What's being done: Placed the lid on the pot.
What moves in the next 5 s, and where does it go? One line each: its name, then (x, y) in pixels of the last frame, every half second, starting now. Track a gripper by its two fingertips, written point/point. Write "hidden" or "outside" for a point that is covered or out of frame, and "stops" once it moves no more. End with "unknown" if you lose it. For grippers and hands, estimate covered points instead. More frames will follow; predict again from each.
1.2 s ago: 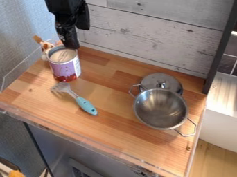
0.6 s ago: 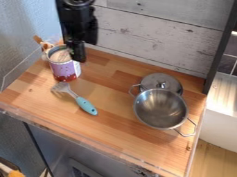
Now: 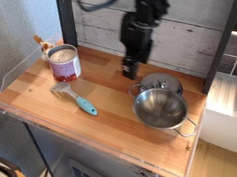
round steel lid: (161, 87) (161, 87) (161, 87) (161, 87) (161, 87) (155, 76) (147, 58) (145, 53) (148, 77) (150, 103) (154, 107)
black robot gripper: (129, 79)/(134, 73) (154, 83)/(161, 77) (156, 85)/(162, 80) (157, 88)/(164, 83) (158, 87)/(163, 84) (152, 80)/(155, 77) (143, 65)/(146, 62) (143, 63)/(146, 59) (146, 87)/(149, 83) (148, 113)/(151, 109) (151, 116)/(155, 112)

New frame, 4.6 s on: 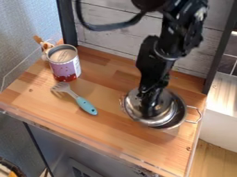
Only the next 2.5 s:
round steel lid: (150, 106) (156, 107) (159, 107) stops
black robot gripper: (147, 116)/(151, 112) (152, 116)/(156, 112) (155, 117)/(161, 110) (151, 109)/(160, 99) (145, 94)/(153, 85) (141, 82)/(148, 74)

